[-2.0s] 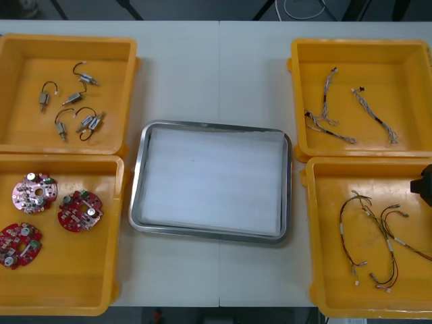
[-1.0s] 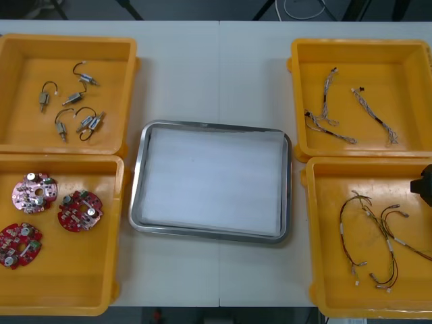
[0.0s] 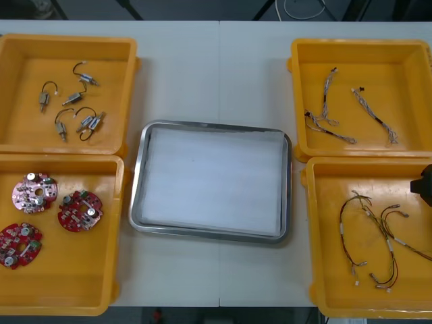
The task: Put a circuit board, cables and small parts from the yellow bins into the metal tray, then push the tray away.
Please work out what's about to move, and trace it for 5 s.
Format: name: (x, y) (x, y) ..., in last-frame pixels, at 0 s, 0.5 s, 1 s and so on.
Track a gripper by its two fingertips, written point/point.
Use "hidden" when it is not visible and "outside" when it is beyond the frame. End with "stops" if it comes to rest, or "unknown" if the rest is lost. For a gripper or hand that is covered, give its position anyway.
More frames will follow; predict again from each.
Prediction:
left gripper: outside outside outside outside outside outside outside (0, 213)/(22, 207) (8, 225)/(34, 221) (15, 229)/(41, 226) (18, 232)/(43, 228)
right gripper: (411, 186)/(431, 189) (411, 186)/(431, 189) (411, 186)/(431, 189) (411, 186)/(431, 189) (411, 186)/(431, 189) (411, 186)/(431, 189) (415, 214)/(431, 209) (420, 242)/(431, 229) (412, 259)/(431, 243) (401, 261)/(418, 244) (394, 252)/(410, 238)

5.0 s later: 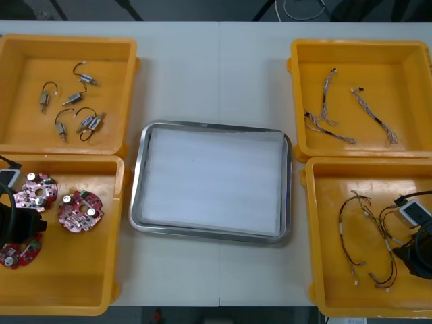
red round circuit board: (18, 246) (17, 247) (16, 242) (4, 241) (10, 211) (59, 205) (108, 200) (150, 200) (163, 203) (169, 204) (170, 203)
red, black and yellow cable: (407, 238) (406, 236) (408, 236) (411, 217) (406, 200) (400, 195) (393, 190) (390, 188) (389, 189) (388, 188) (386, 185)
left gripper: (18, 232)/(43, 228) (22, 236)/(34, 235) (20, 232)/(31, 231) (8, 236)/(20, 235) outside outside (134, 184)/(145, 184) (156, 187)/(168, 186) (168, 191)/(179, 190) (171, 192)/(187, 190) (167, 190)/(194, 188)
right gripper: (394, 252)/(410, 238) (401, 240)/(404, 237) (407, 244)/(410, 241) (427, 234)/(429, 230) outside outside (398, 193)/(400, 189) (398, 193)/(400, 189) (397, 194)/(399, 190) (395, 192)/(397, 188) (393, 189)/(395, 185)

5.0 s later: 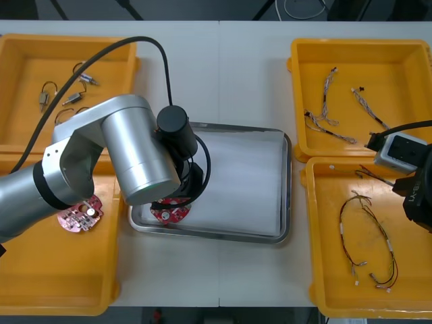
red, black and yellow cable: (386, 185) (328, 180) (279, 174) (249, 187) (243, 194) stops
small metal motor with wire: (47, 97) hidden (47, 97) (47, 97) (47, 97) (47, 97) (47, 97) (47, 97) (46, 97) (41, 91) (61, 89)
left gripper: (167, 190)/(194, 188) (120, 149)/(149, 148) (56, 115)/(87, 113) (24, 94)/(54, 93) (14, 93)/(42, 90) (17, 94)/(44, 92) (27, 99)/(51, 96) (31, 100)/(53, 99) (36, 101)/(50, 100) (34, 93)/(43, 94) (53, 90)/(63, 91)
right gripper: (393, 189)/(395, 185) (335, 182)/(336, 178) (285, 178)/(285, 174) (253, 193)/(253, 189) (242, 203)/(242, 200) (240, 212)/(240, 206) (240, 212)/(241, 196) (251, 184)/(255, 161) (285, 154)/(296, 130) (338, 124)/(357, 104) (378, 115)/(399, 98)

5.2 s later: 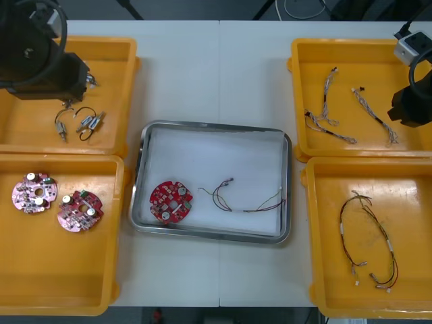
small metal motor with wire: (76, 90) (133, 128) (160, 147) (169, 158) stops
grey twisted cable: (375, 115) (375, 115) (375, 115) (375, 115) (375, 115) (376, 116) (381, 113) (372, 94) (329, 86) (276, 113) (249, 142)
left gripper: (69, 91)/(78, 92) (126, 130)/(135, 132) (153, 149)/(162, 151) (162, 159)/(170, 161) (160, 160)/(175, 163) (145, 148)/(169, 150) (100, 118)/(130, 118) (52, 102)/(84, 101) (32, 104)/(62, 103) (33, 113)/(61, 112) (41, 118)/(66, 117)
right gripper: (390, 117)/(411, 101) (389, 117)/(409, 101) (387, 114)/(406, 100) (382, 121)/(398, 107) (377, 127)/(390, 114) (375, 125)/(384, 116) (382, 111)/(384, 108) (375, 88)/(378, 85) (335, 81)/(337, 79) (282, 110)/(283, 107) (251, 140)/(252, 137)

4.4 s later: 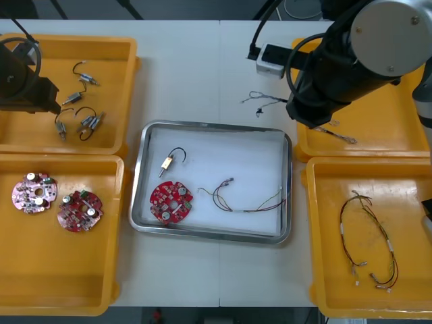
grey twisted cable: (281, 107) (255, 136) (234, 161) (236, 163) stops
small metal motor with wire: (62, 125) (62, 125) (62, 125) (61, 124) (57, 120) (53, 115) (81, 112) (141, 124) (173, 145) (183, 154) (183, 159)
left gripper: (32, 111)/(59, 111) (39, 117)/(65, 116) (47, 123)/(70, 122) (52, 128)/(71, 128) (48, 122)/(63, 123) (44, 116)/(55, 118) (72, 112)/(82, 114) (132, 124)/(141, 126) (165, 146)/(174, 148) (175, 156)/(184, 157) (173, 160)/(188, 161)
right gripper: (288, 104)/(290, 101) (257, 134)/(258, 131) (234, 159)/(234, 156) (240, 162)/(243, 157) (258, 151)/(267, 139) (276, 139)/(292, 121) (312, 135)/(335, 119) (364, 150)/(391, 142) (400, 175)/(428, 174) (406, 186)/(431, 188) (407, 188)/(431, 190)

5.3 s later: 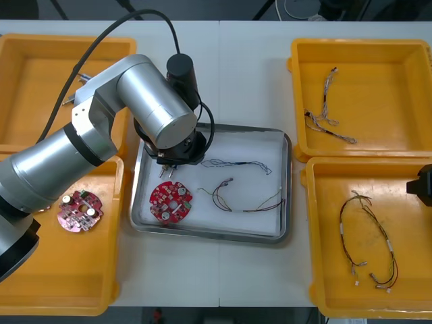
red round circuit board: (171, 202) (171, 202) (171, 202) (171, 202) (171, 202) (171, 202) (171, 202) (171, 201) (170, 194) (165, 180) (167, 156)
red, black and yellow cable: (242, 198) (242, 198) (242, 198) (242, 198) hidden (242, 198) (242, 198) (242, 198) hidden (237, 177) hidden
small metal motor with wire: (170, 161) (170, 161) (170, 161) (170, 161) (170, 161) (170, 161) (170, 161) (170, 160) (171, 154) (167, 142) (168, 119)
grey twisted cable: (236, 164) (236, 164) (236, 164) (236, 164) (236, 164) (236, 164) (236, 164) (237, 164) (237, 159) (232, 146) (232, 123)
small metal motor with wire: (180, 161) (180, 161) (180, 161) (180, 161) (180, 161) (180, 161) (180, 161) (180, 160) (178, 153) (174, 140) (176, 118)
metal tray with white liner: (211, 182) (211, 182) (211, 182) (211, 182) (211, 182) (211, 182) (211, 182) (212, 181) (212, 176) (207, 162) (207, 137)
left gripper: (169, 159)/(192, 161) (149, 142)/(178, 143) (86, 132)/(116, 130) (22, 121)/(54, 117) (2, 143)/(14, 140) (0, 173)/(4, 171) (0, 181)/(3, 178) stops
right gripper: (407, 188)/(431, 190) (396, 192)/(424, 193) (336, 203)/(359, 194) (277, 214)/(294, 195) (232, 235)/(241, 212) (206, 244)/(209, 223) (198, 247)/(199, 234) (196, 241)/(197, 234) (193, 235)/(193, 228) (190, 220)/(191, 213) (193, 193)/(194, 186)

